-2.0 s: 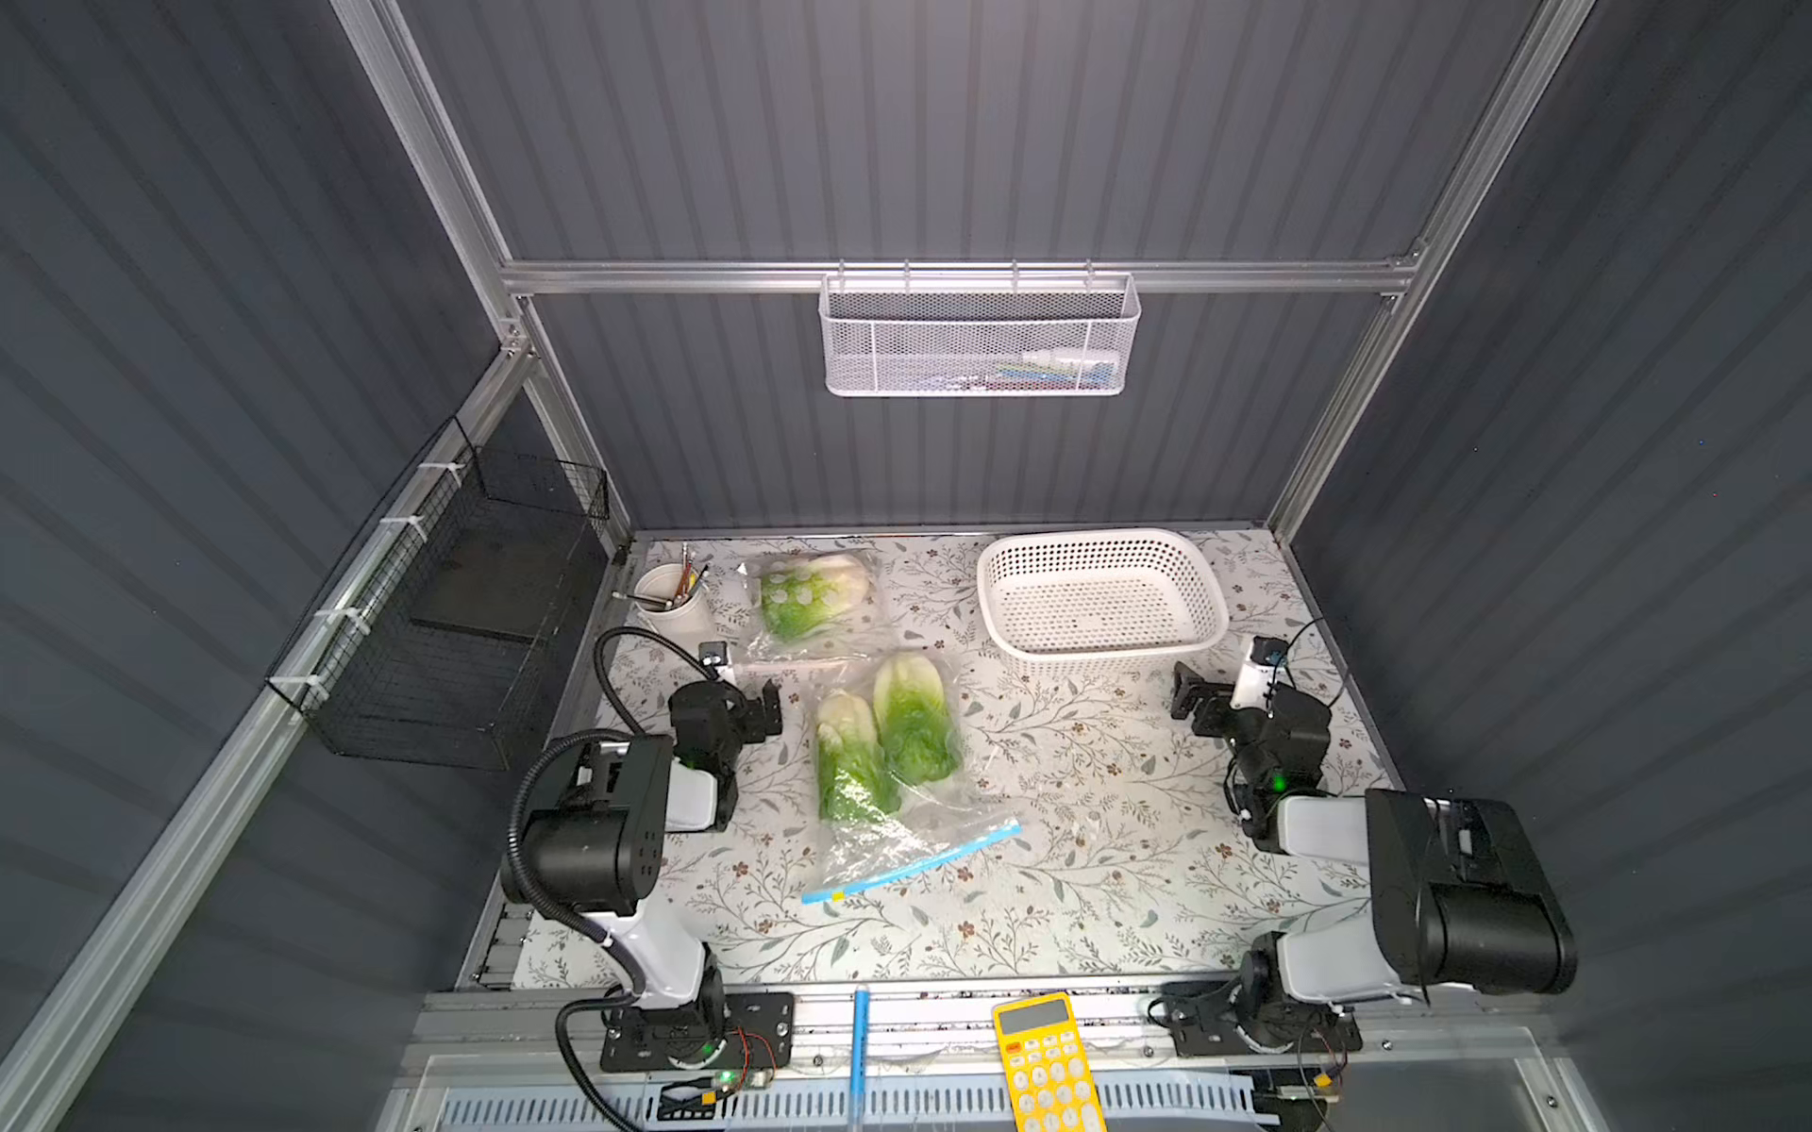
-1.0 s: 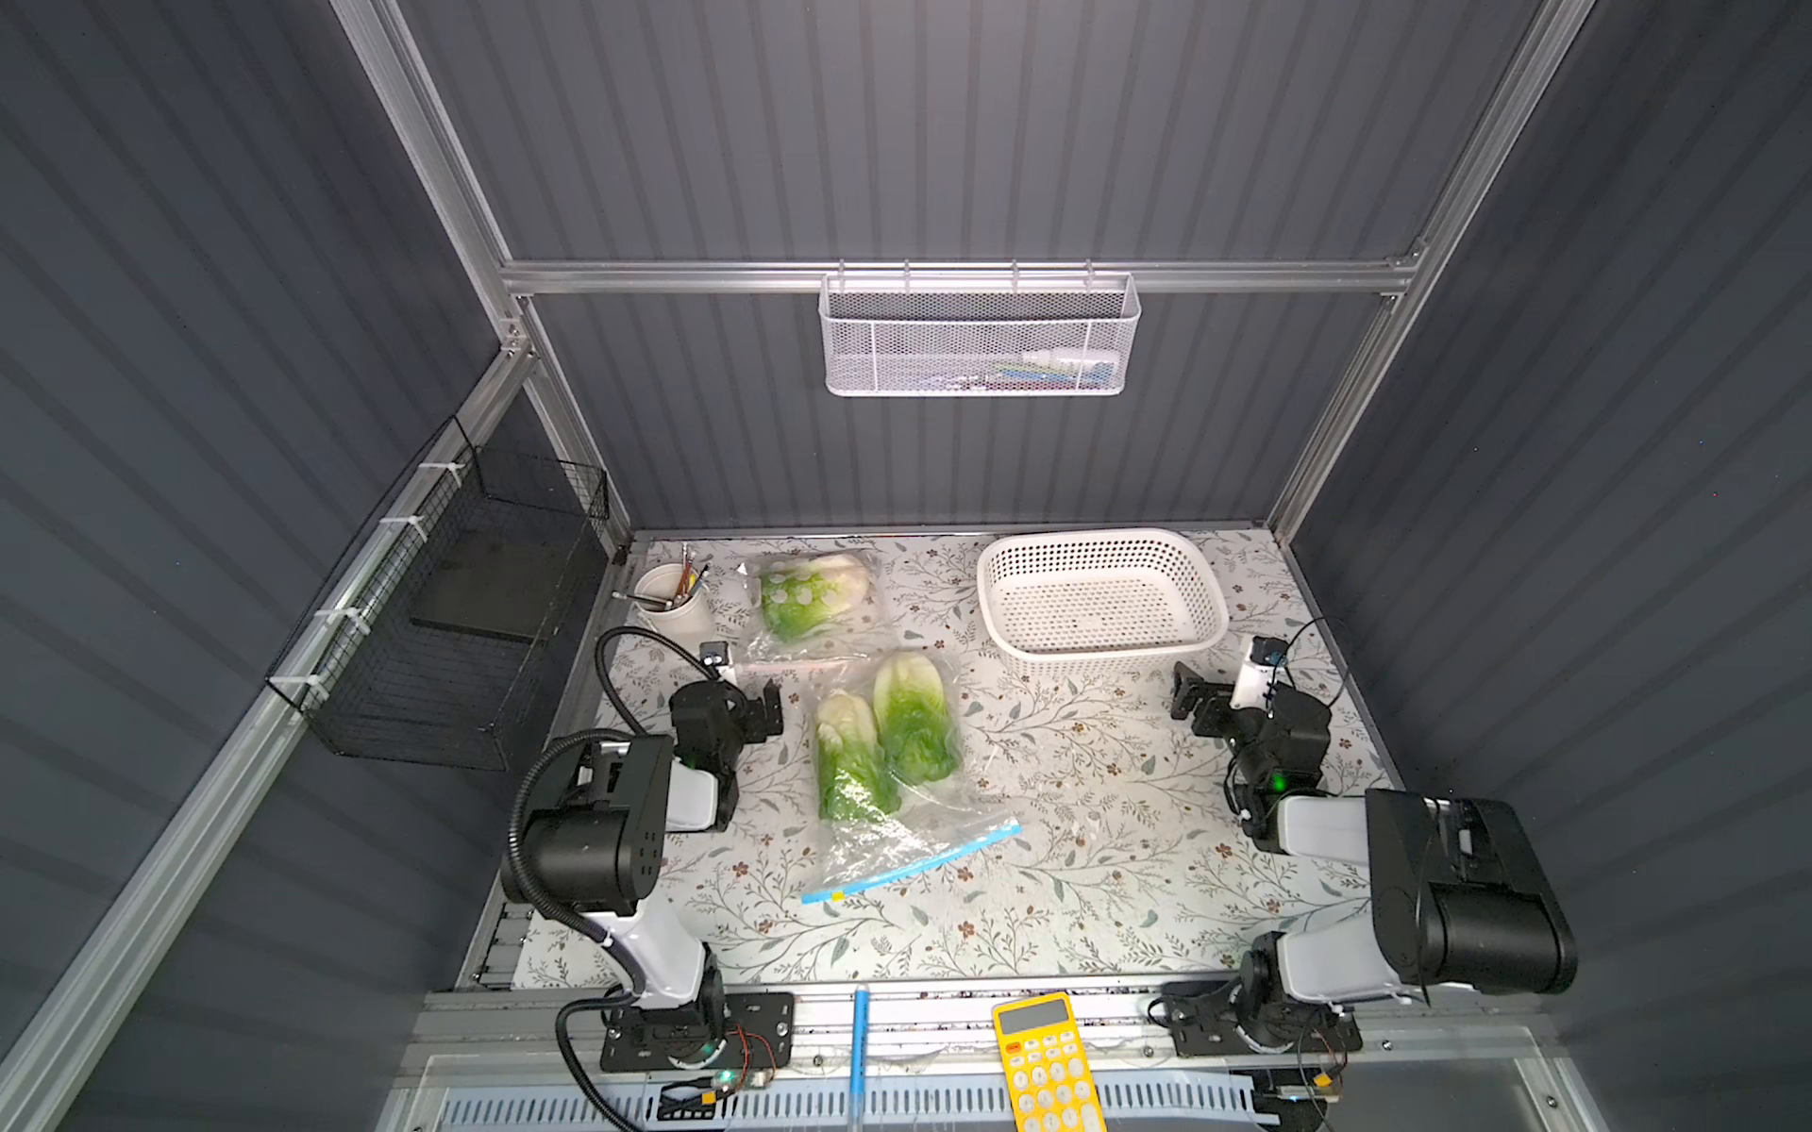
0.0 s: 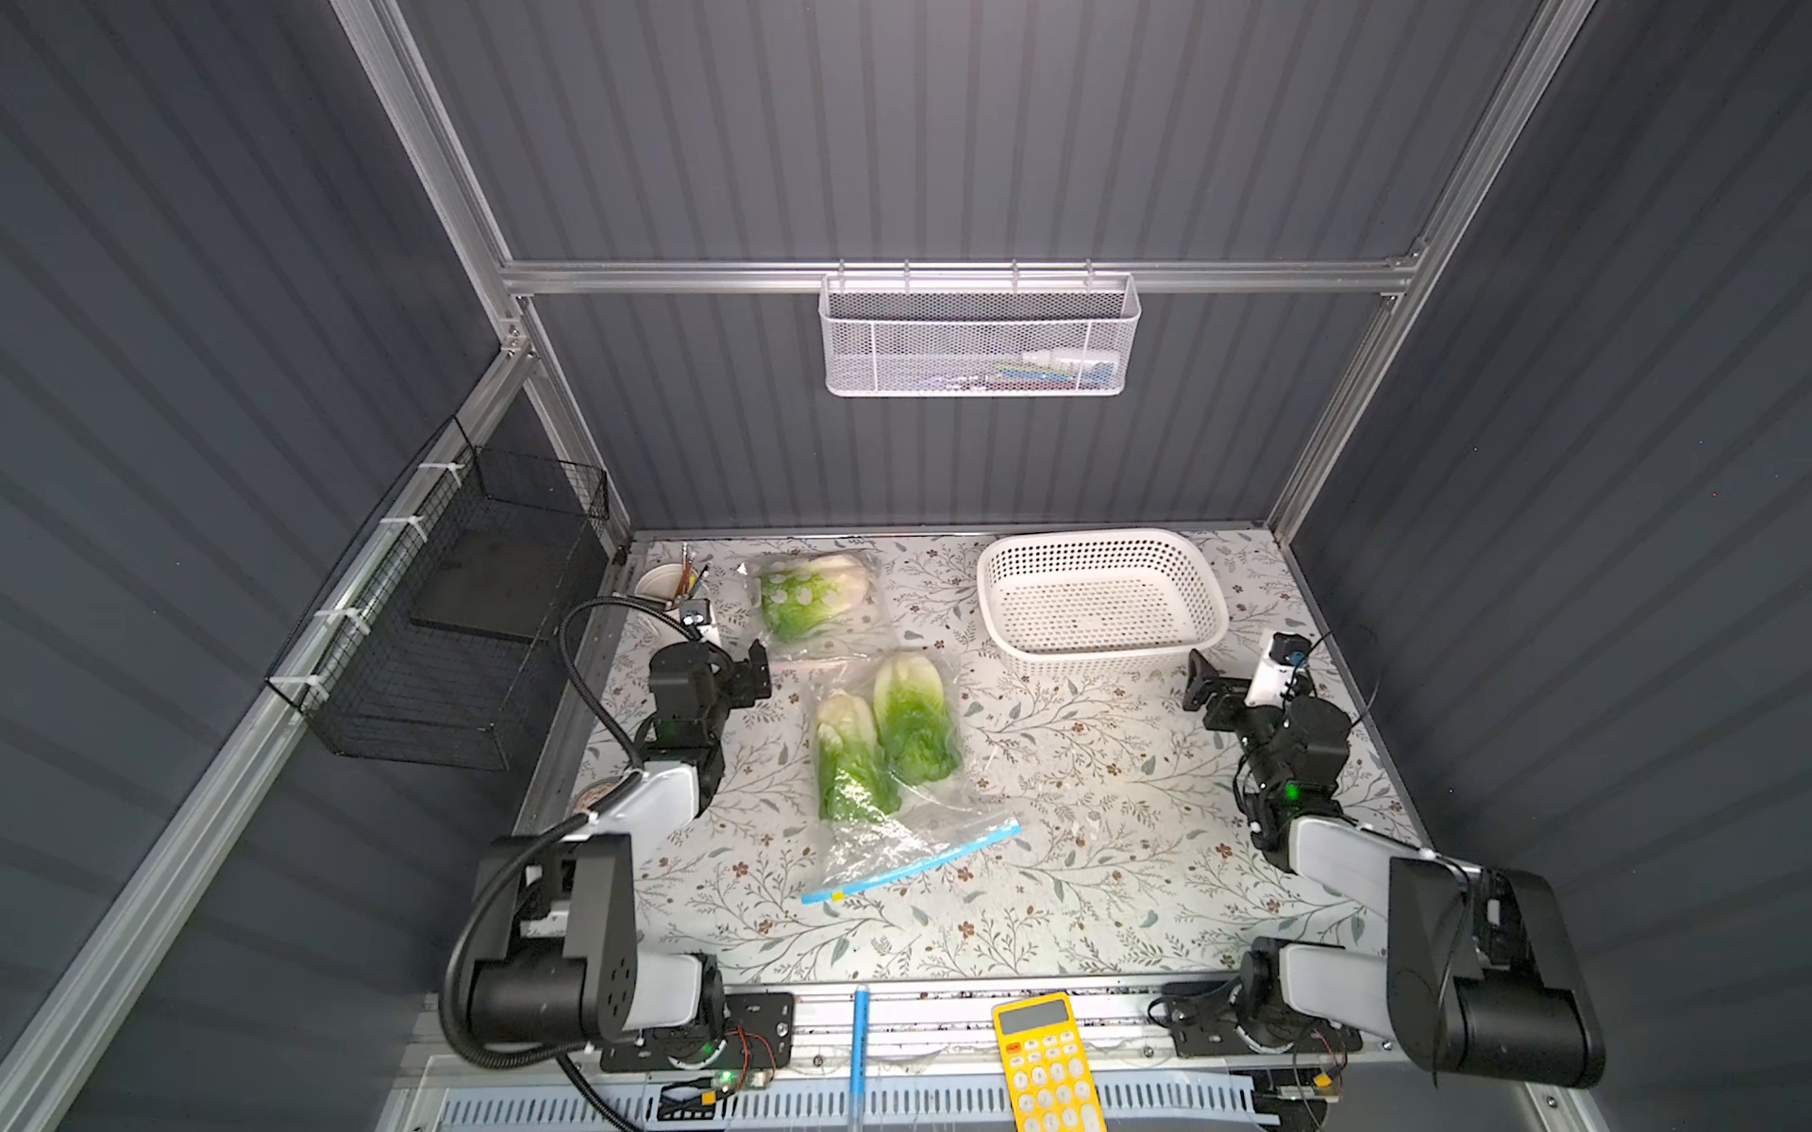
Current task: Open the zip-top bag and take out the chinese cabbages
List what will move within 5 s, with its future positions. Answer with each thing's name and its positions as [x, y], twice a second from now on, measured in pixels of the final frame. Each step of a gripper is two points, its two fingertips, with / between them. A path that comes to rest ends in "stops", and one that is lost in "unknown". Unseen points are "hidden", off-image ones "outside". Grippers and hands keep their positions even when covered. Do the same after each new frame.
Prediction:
clear zip-top bag with blue zipper: [895, 775] [895, 775] [895, 775] [895, 775] [895, 775] [895, 775] [895, 775] [895, 773] [897, 768] [907, 754] [917, 732]
robot's left gripper: [690, 650]/[758, 644] [648, 567]/[724, 553] [711, 669]/[777, 663] [709, 669]/[774, 663] [709, 673]/[774, 665] [710, 673]/[773, 665] [712, 673]/[771, 666] [713, 673]/[771, 666] [715, 672]/[773, 665] [728, 668]/[770, 664] [779, 656]/[810, 663]
robot's right gripper: [1194, 652]/[1262, 655] [1206, 653]/[1276, 658] [1092, 671]/[1157, 644] [982, 806]/[1019, 745] [928, 883]/[942, 820] [880, 899]/[881, 845] [867, 882]/[864, 841] [865, 861]/[864, 838] [868, 845]/[869, 838] [888, 824]/[888, 823] [922, 743]/[922, 742]

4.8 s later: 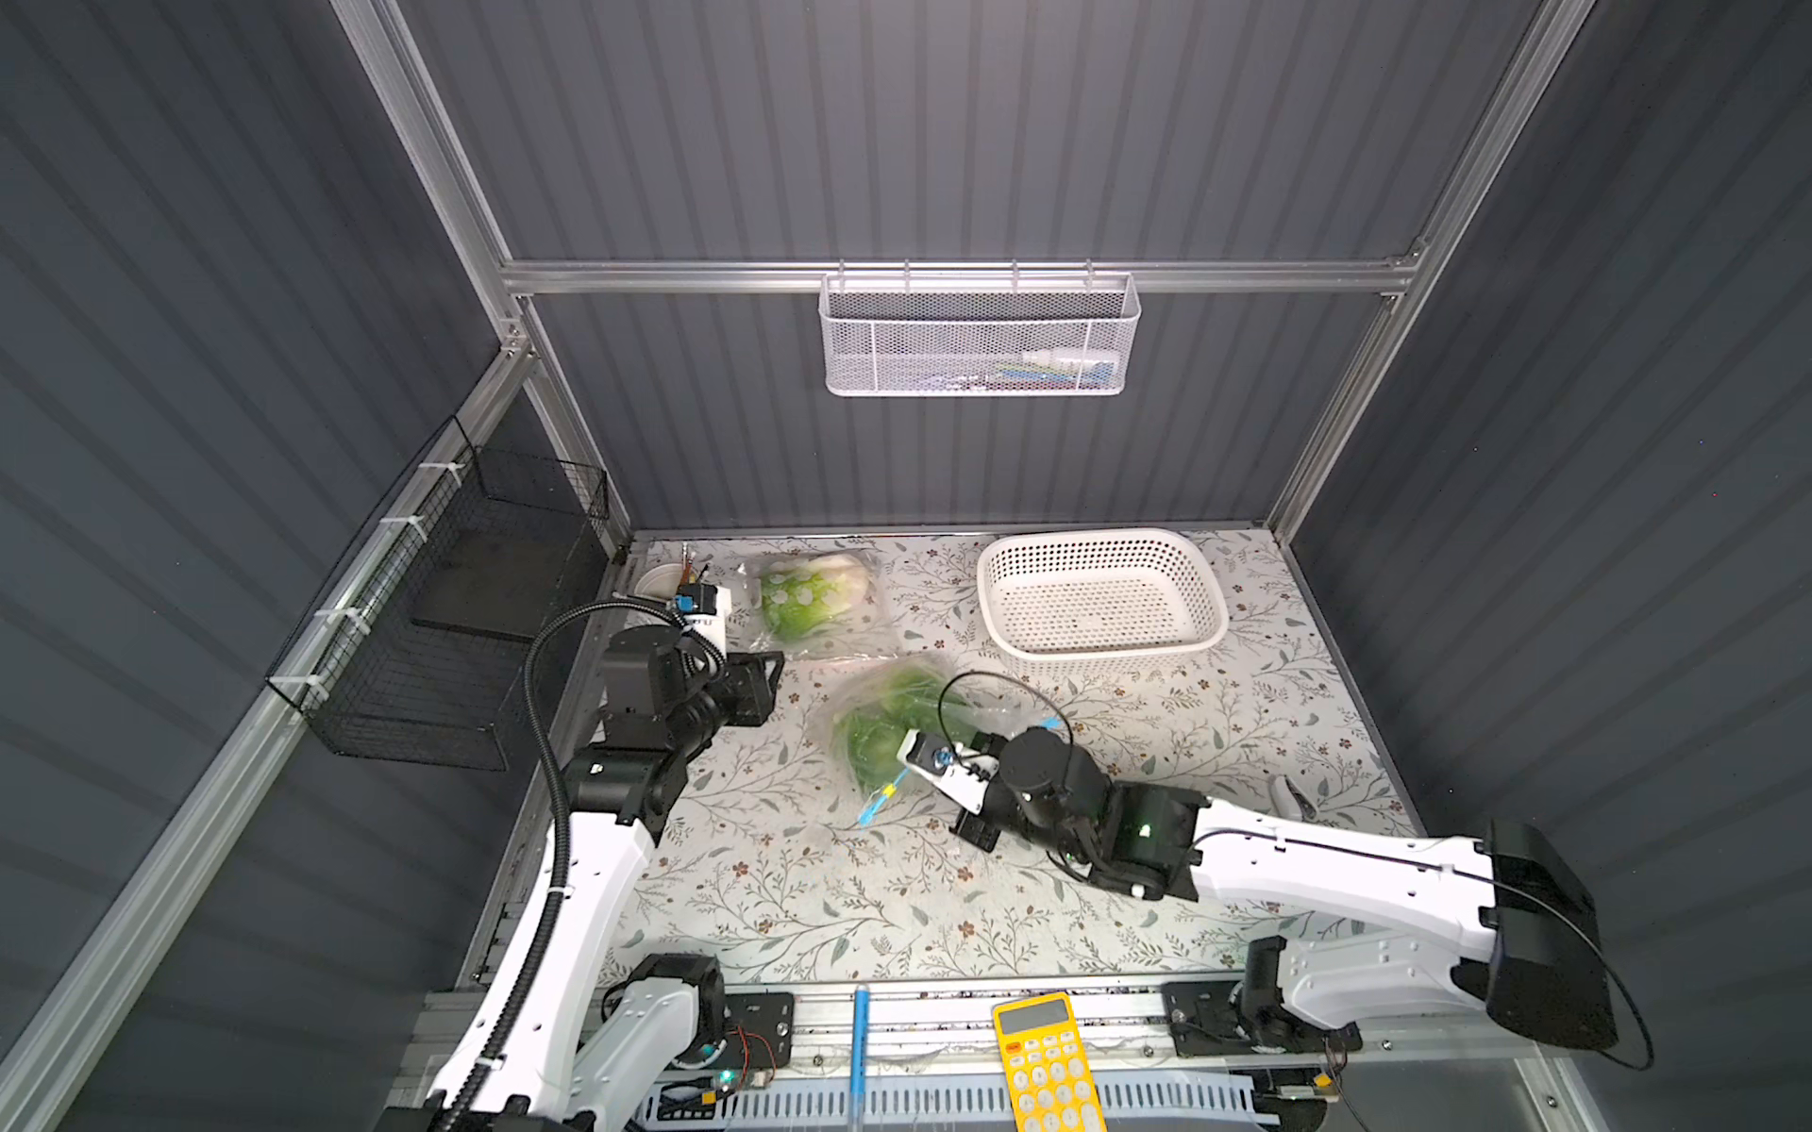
robot's left gripper: [751, 659]/[784, 659] [806, 655]/[834, 673] [829, 666]/[854, 699] [849, 691]/[869, 718] [858, 702]/[875, 720] [855, 695]/[871, 711] [861, 699]/[862, 700] stops
robot's right gripper: [918, 768]/[918, 767] [926, 712]/[926, 711] [934, 694]/[935, 693] [931, 693]/[931, 693] [925, 697]/[925, 696] [923, 699]/[924, 698] [919, 702]/[921, 699] [910, 704]/[935, 654] [892, 696]/[897, 666] [878, 694]/[880, 665] [876, 696]/[878, 670]

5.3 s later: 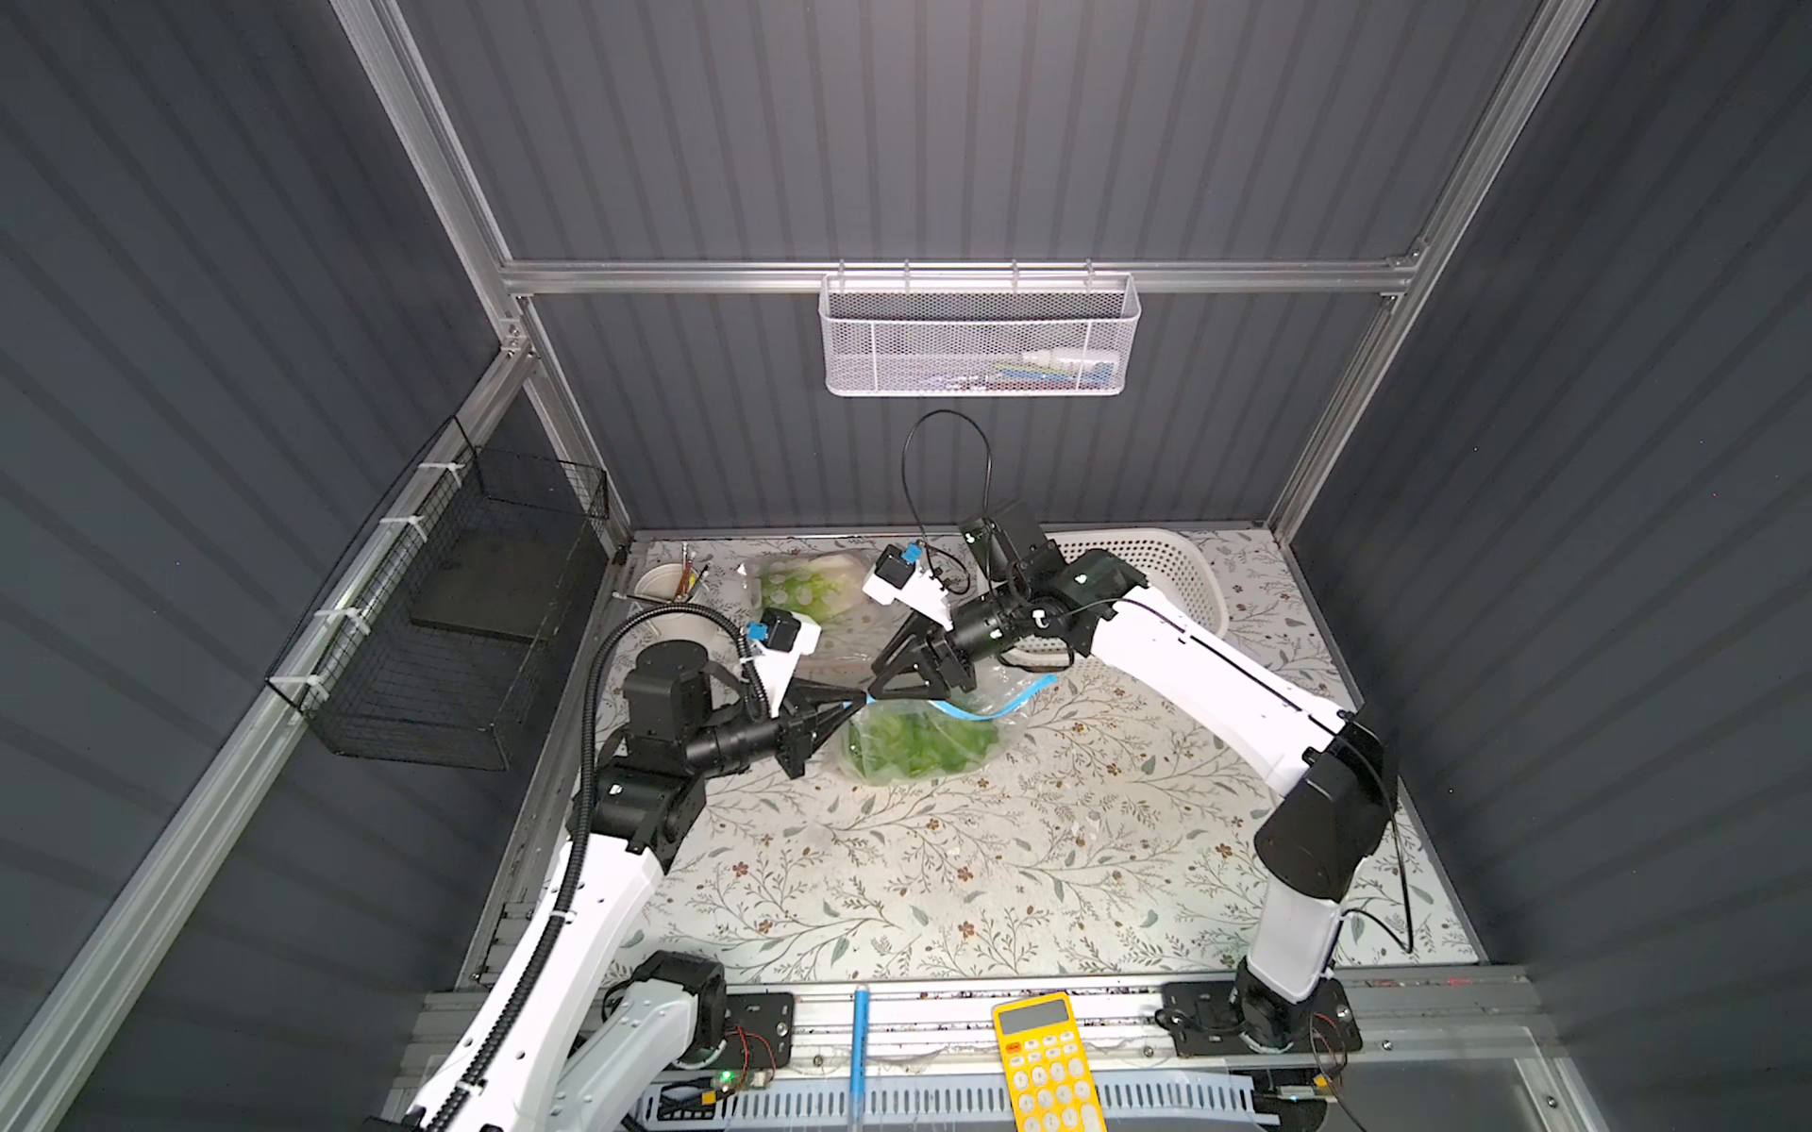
clear zip-top bag with blue zipper: [932, 722] [932, 722] [932, 722] [931, 723] [929, 724] [923, 722] [912, 719] [901, 714] stops
chinese cabbage: [892, 741] [892, 741] [892, 741] [892, 741] [892, 741] [884, 736] [870, 731] [859, 725] [847, 719] stops
chinese cabbage: [957, 736] [957, 736] [957, 736] [957, 736] [957, 736] [952, 731] [941, 727] [929, 727] [918, 725] stops
robot's left gripper: [863, 698]/[863, 698] [863, 698]/[863, 698] [863, 698]/[863, 698] [861, 696]/[861, 696] [859, 692]/[860, 692] [845, 680]/[846, 680] [823, 671]/[825, 671] [804, 666]/[805, 666] [788, 662]/[789, 662] stops
robot's right gripper: [872, 695]/[873, 674] [874, 697]/[876, 683] [874, 697]/[875, 687] [874, 692]/[874, 690] [880, 690]/[880, 687] [900, 680]/[901, 678] [923, 677]/[923, 675] [940, 674]/[941, 672] [959, 673]/[960, 671] [984, 672]/[985, 670] [994, 667]/[995, 665]

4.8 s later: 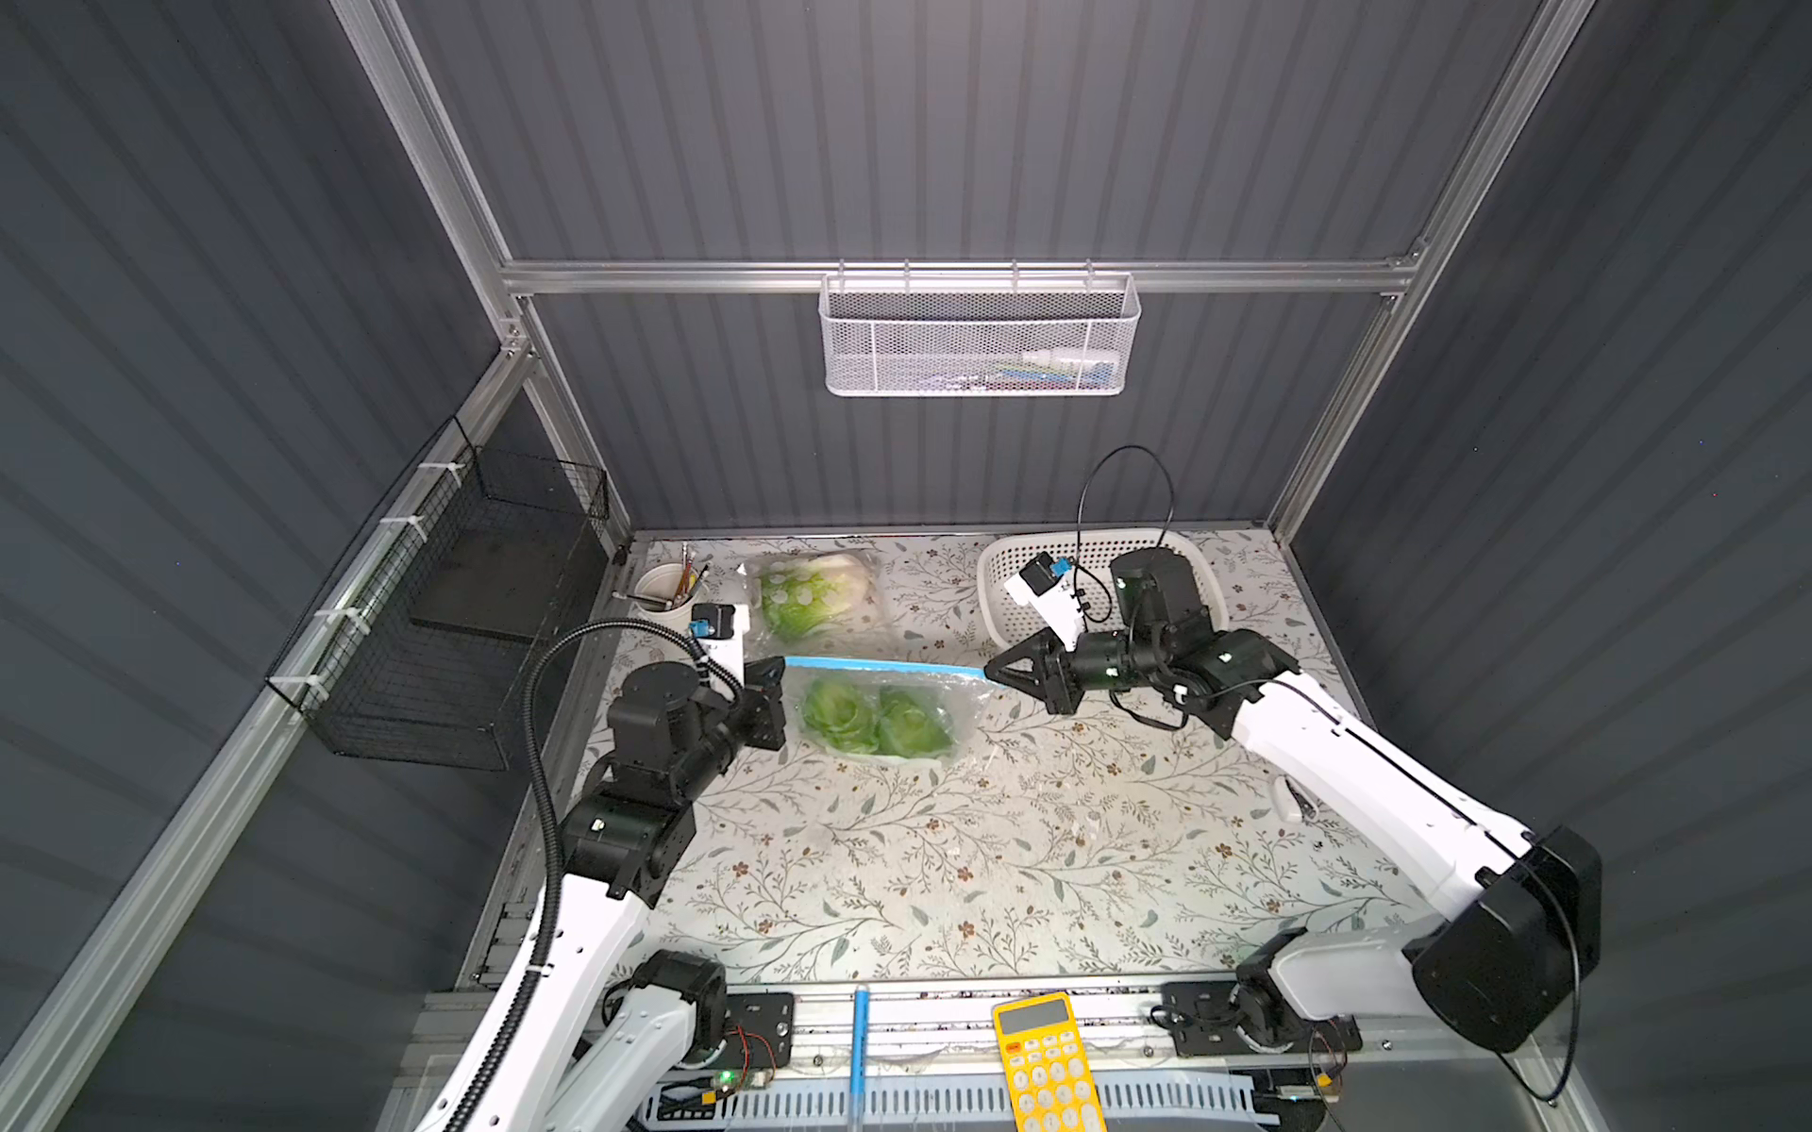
clear zip-top bag with blue zipper: [883, 710] [896, 706] [907, 703] [925, 719] [948, 749] [973, 771] [983, 777] stops
chinese cabbage: [841, 713] [855, 723] [874, 737] [901, 764] [921, 786] [935, 792] stops
chinese cabbage: [912, 722] [922, 724] [929, 719] [938, 718] stops
robot's left gripper: [777, 662]/[778, 663] [822, 674]/[823, 674] [870, 691]/[883, 704] [890, 706]/[921, 744] [862, 694]/[906, 725] [851, 700]/[899, 720] [837, 701]/[887, 712] stops
robot's right gripper: [989, 671]/[990, 669] [985, 655]/[986, 654] [961, 623]/[962, 621] [983, 647]/[985, 645] [1033, 686]/[1035, 684] [1083, 705]/[1098, 699] [1080, 762]/[1108, 756] [1063, 798]/[1081, 798] [1051, 786]/[1059, 787] [1052, 800]/[1061, 802] [1059, 813]/[1065, 815]

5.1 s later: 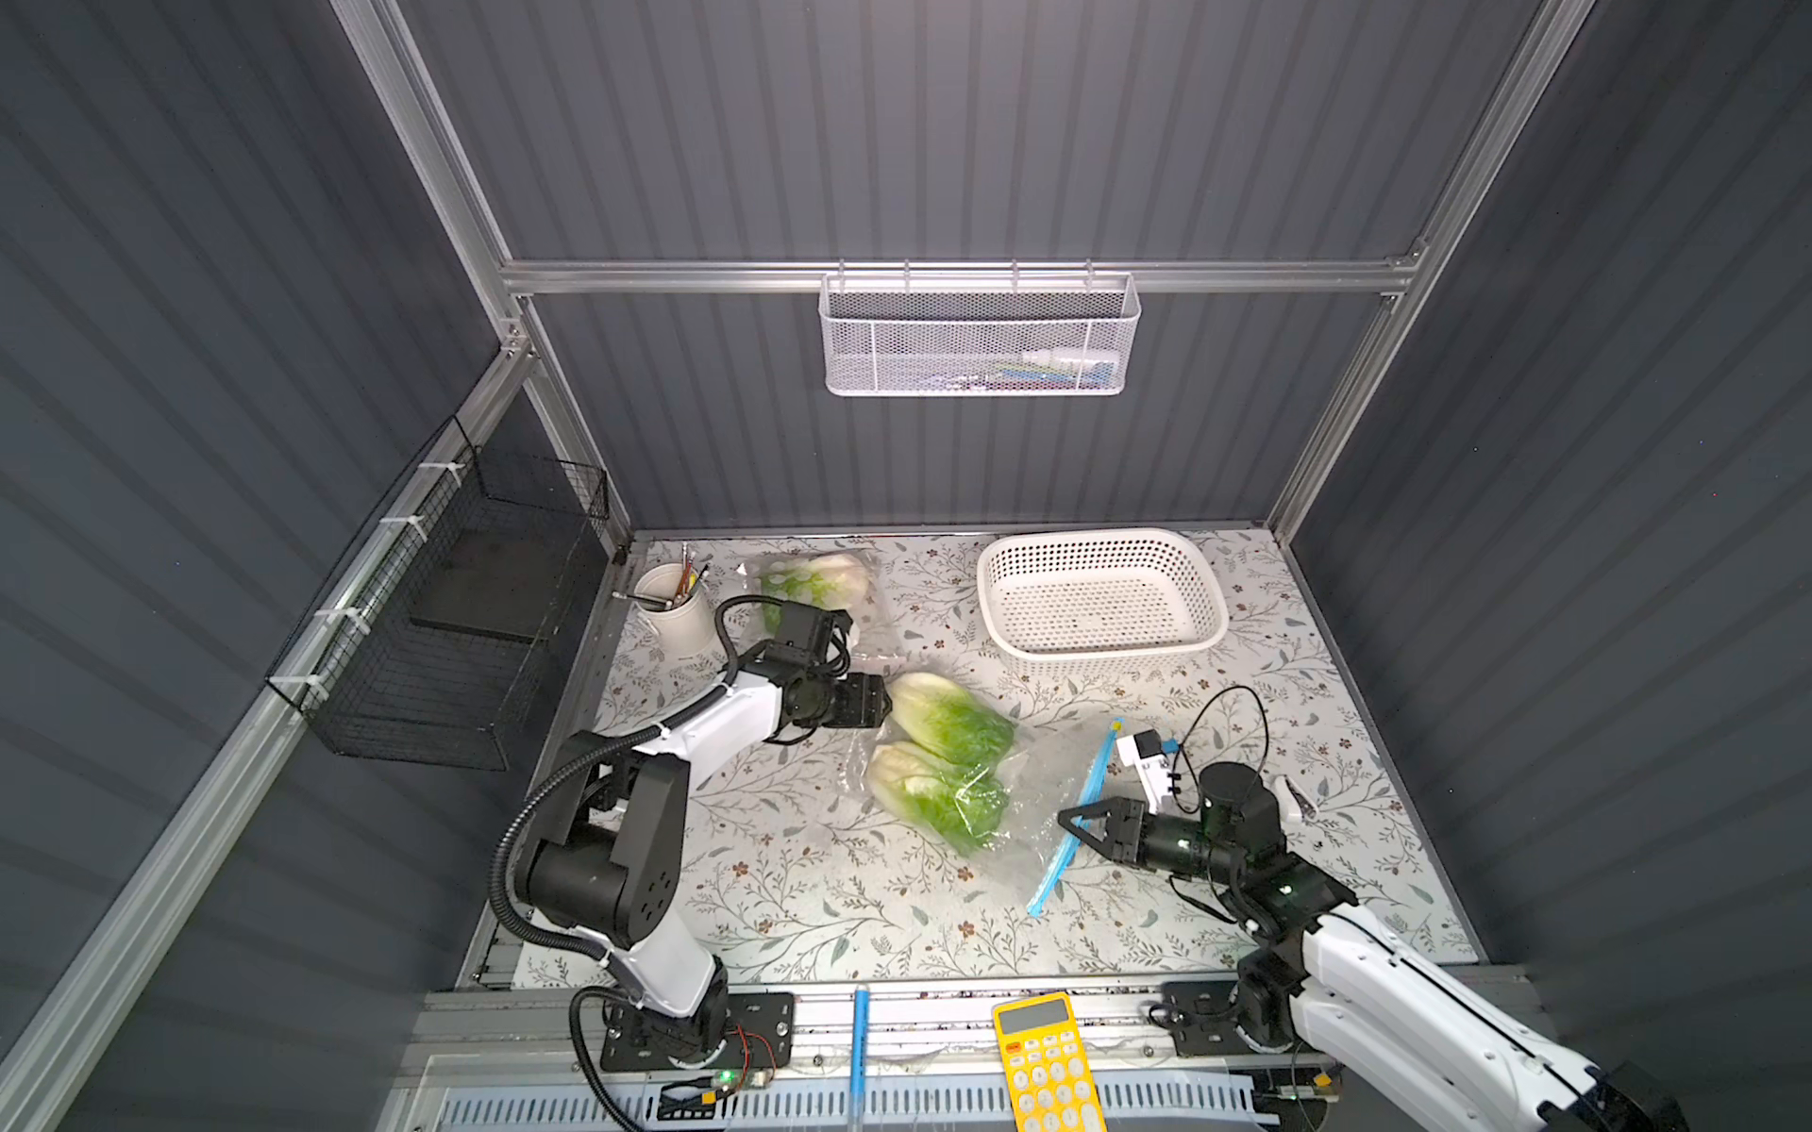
clear zip-top bag with blue zipper: [991, 784] [997, 784] [997, 787] [988, 779] [970, 759] [963, 739] [958, 728] [962, 730] [963, 737] [948, 739] [938, 751]
chinese cabbage: [937, 795] [943, 795] [943, 795] [933, 790] [920, 771] [919, 754] [920, 746] [927, 749] [929, 757] [916, 761] [905, 774]
chinese cabbage: [951, 719] [957, 722] [954, 722] [948, 715] [937, 700] [933, 682] [927, 672] [931, 673] [932, 683] [909, 687] [896, 700]
robot's left gripper: [846, 709]/[891, 708] [863, 716]/[898, 714] [888, 726]/[889, 726] [876, 705]/[877, 705] [865, 682]/[866, 682] [869, 661]/[870, 661] [841, 653]/[842, 653] [862, 650]/[863, 650] [881, 655]/[882, 655] [821, 671]/[822, 670] [816, 696]/[817, 696]
robot's right gripper: [1060, 816]/[1065, 818] [1064, 819]/[1064, 819] [1067, 821]/[1067, 821] [1069, 814]/[1069, 814] [1057, 775]/[1058, 775] [1054, 759]/[1054, 759] [1061, 763]/[1062, 763] [1065, 771]/[1065, 771] [1058, 767]/[1058, 767] [1060, 749]/[1061, 749] [1051, 753]/[1061, 754]

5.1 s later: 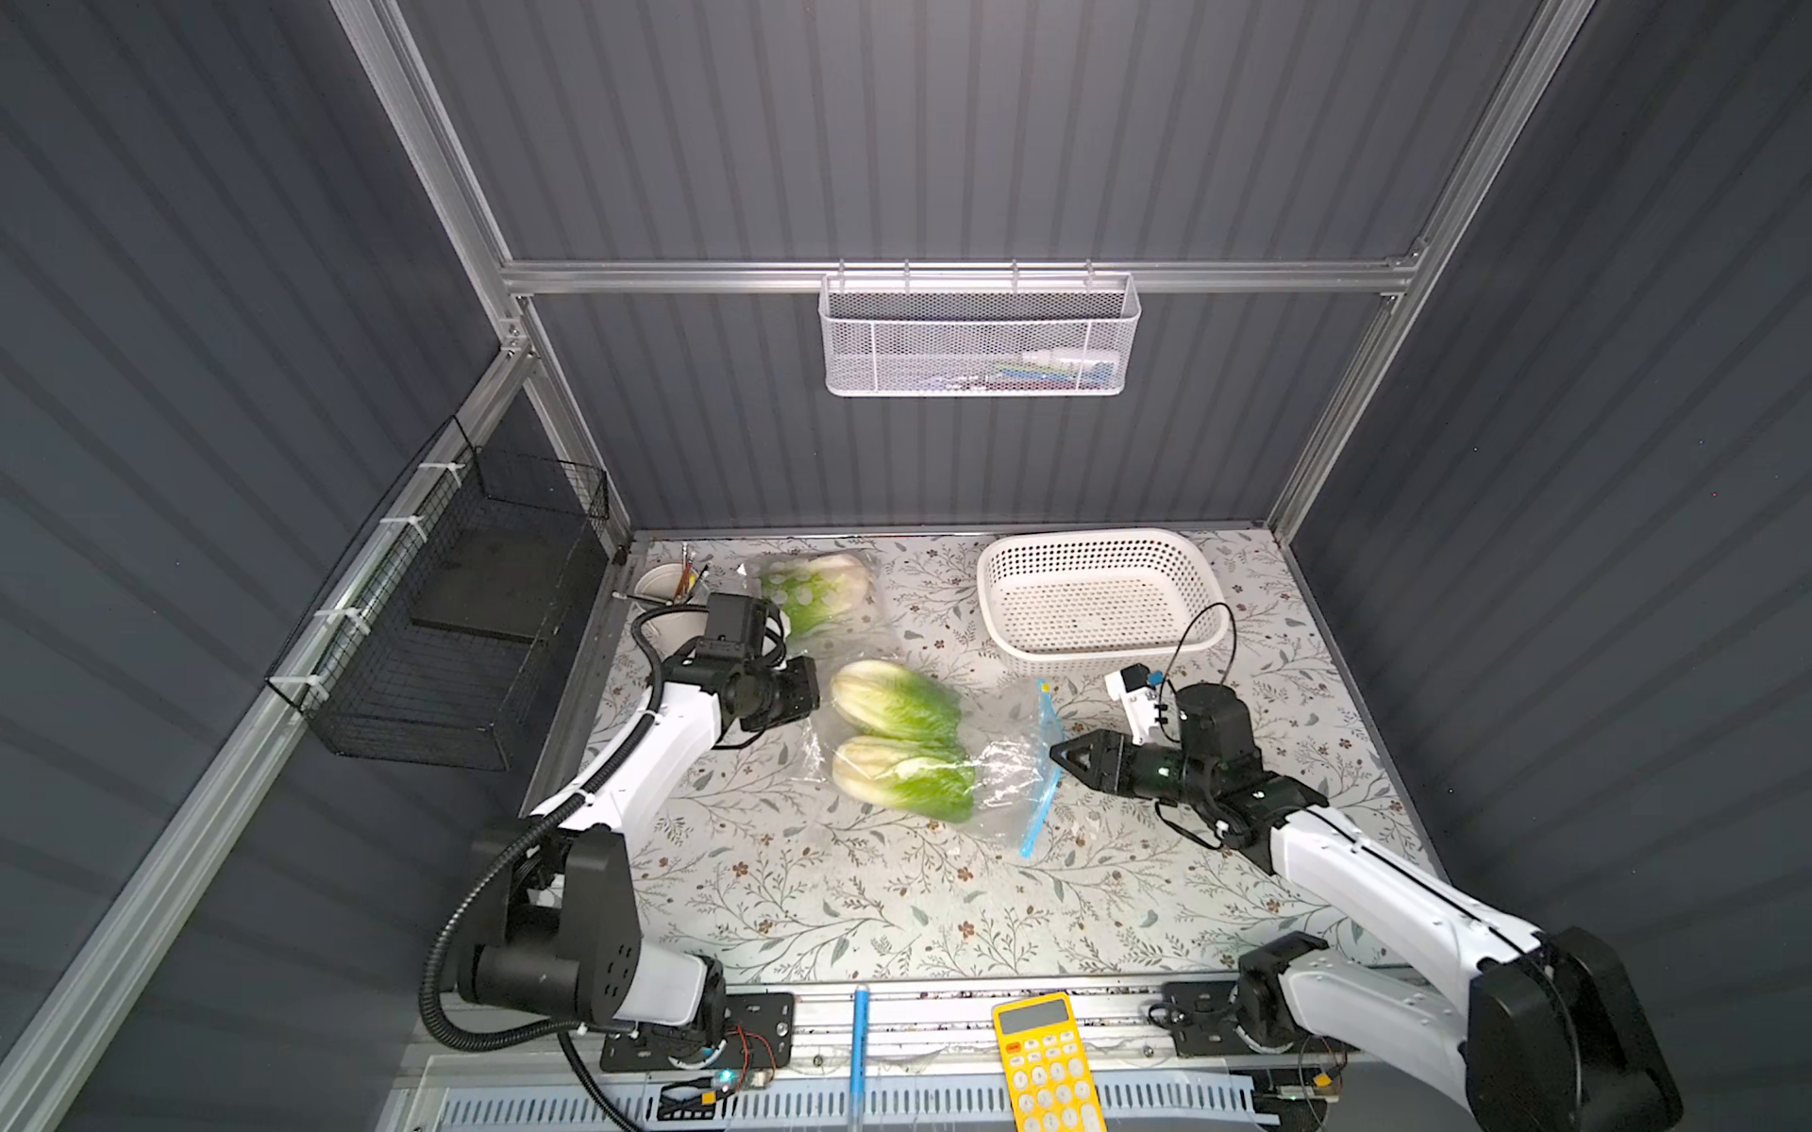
robot's right gripper: [1052, 750]/[1067, 753] [1080, 769]/[1082, 769] [1056, 758]/[1057, 759] [1014, 753]/[1015, 755] [979, 756]/[983, 764] [970, 783]/[970, 783] [958, 788]/[964, 797] [948, 784]/[953, 789] [943, 782]/[947, 787] stops

